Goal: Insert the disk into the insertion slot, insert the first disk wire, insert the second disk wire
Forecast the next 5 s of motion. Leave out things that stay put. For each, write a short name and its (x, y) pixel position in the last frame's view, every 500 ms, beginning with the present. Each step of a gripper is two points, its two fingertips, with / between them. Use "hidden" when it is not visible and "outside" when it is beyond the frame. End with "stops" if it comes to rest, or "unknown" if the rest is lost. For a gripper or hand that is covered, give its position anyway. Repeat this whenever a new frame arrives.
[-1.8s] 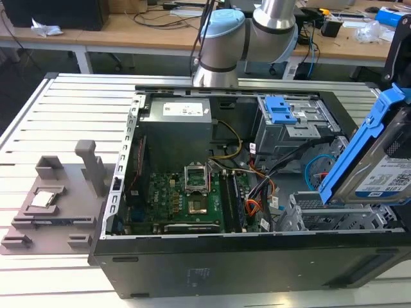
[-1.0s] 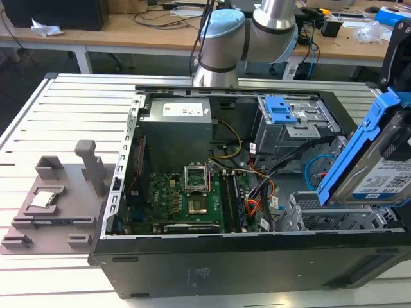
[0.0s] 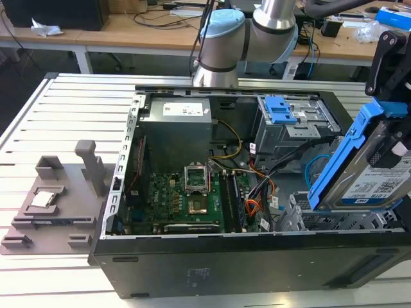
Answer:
hard disk in blue caddy: (381, 158) (378, 160) (375, 162) (372, 163) (368, 163) (362, 158) (359, 155) (358, 154) (357, 156) (356, 161) (354, 165)
gripper: (366, 142)/(379, 160) (363, 143)/(375, 162) (360, 145)/(372, 163) (357, 147)/(369, 166) (353, 147)/(364, 165) (346, 143)/(356, 160) (343, 139)/(353, 156) (341, 139)/(350, 155) (341, 143)/(350, 158) (340, 147)/(349, 163) (338, 151)/(347, 166)

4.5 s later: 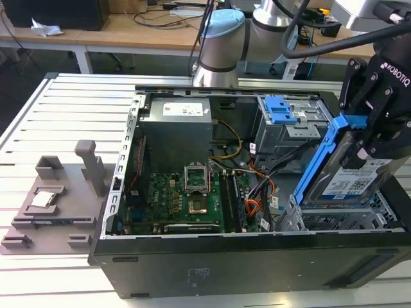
hard disk in blue caddy: (356, 161) (354, 165) (352, 168) (350, 172) (348, 175) (346, 179) (343, 182) (341, 185) (330, 207) (322, 223) (322, 223)
gripper: (340, 147)/(349, 163) (338, 151)/(347, 166) (335, 155)/(343, 171) (334, 157)/(342, 173) (333, 159)/(341, 175) (331, 162)/(338, 178) (328, 167)/(335, 183) (326, 170)/(333, 186) (325, 168)/(334, 188) (325, 168)/(334, 187) (329, 178)/(329, 178)

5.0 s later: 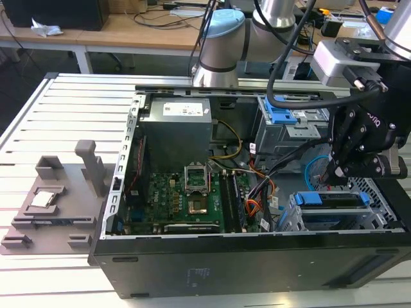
gripper: (329, 178)/(329, 178) (329, 178)/(329, 178) (334, 178)/(334, 178) (337, 180)/(337, 181) (340, 181)/(340, 181) (340, 181)/(340, 181) (340, 181)/(341, 181) (338, 176)/(343, 187) (336, 172)/(346, 191) (334, 167)/(343, 185) (330, 160)/(339, 177)

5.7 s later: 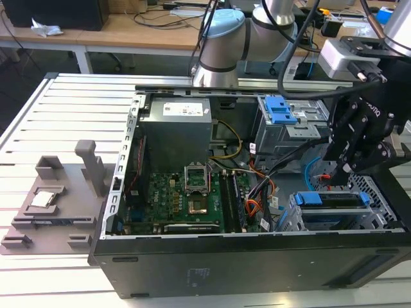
blue SATA data cable: (315, 165) (316, 165) (316, 165) (317, 166) (317, 166) (318, 167) (318, 168) (319, 170) (321, 172) stops
red and black power cable: (324, 178) (324, 178) (324, 178) (324, 177) (324, 177) (324, 177) (324, 178) (325, 181) (327, 185) (328, 185) (331, 185)
gripper: (329, 158)/(337, 175) (329, 162)/(337, 178) (328, 166)/(336, 182) (332, 167)/(341, 183) (333, 169)/(340, 182) (335, 173)/(337, 177) (335, 173)/(337, 178) (337, 178)/(340, 182) (341, 186)/(344, 190) (343, 188)/(345, 192) (347, 188)/(349, 192)

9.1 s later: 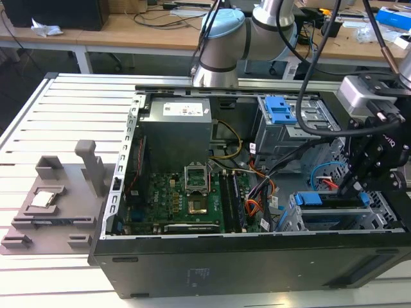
gripper: (345, 187)/(348, 191) (346, 187)/(349, 192) (347, 189)/(349, 193) (347, 191)/(349, 196) (346, 191)/(349, 196) (346, 186)/(352, 198) (352, 177)/(358, 189) (353, 178)/(354, 179) (346, 178)/(346, 178) (335, 178)/(335, 178) (332, 178)/(332, 178)

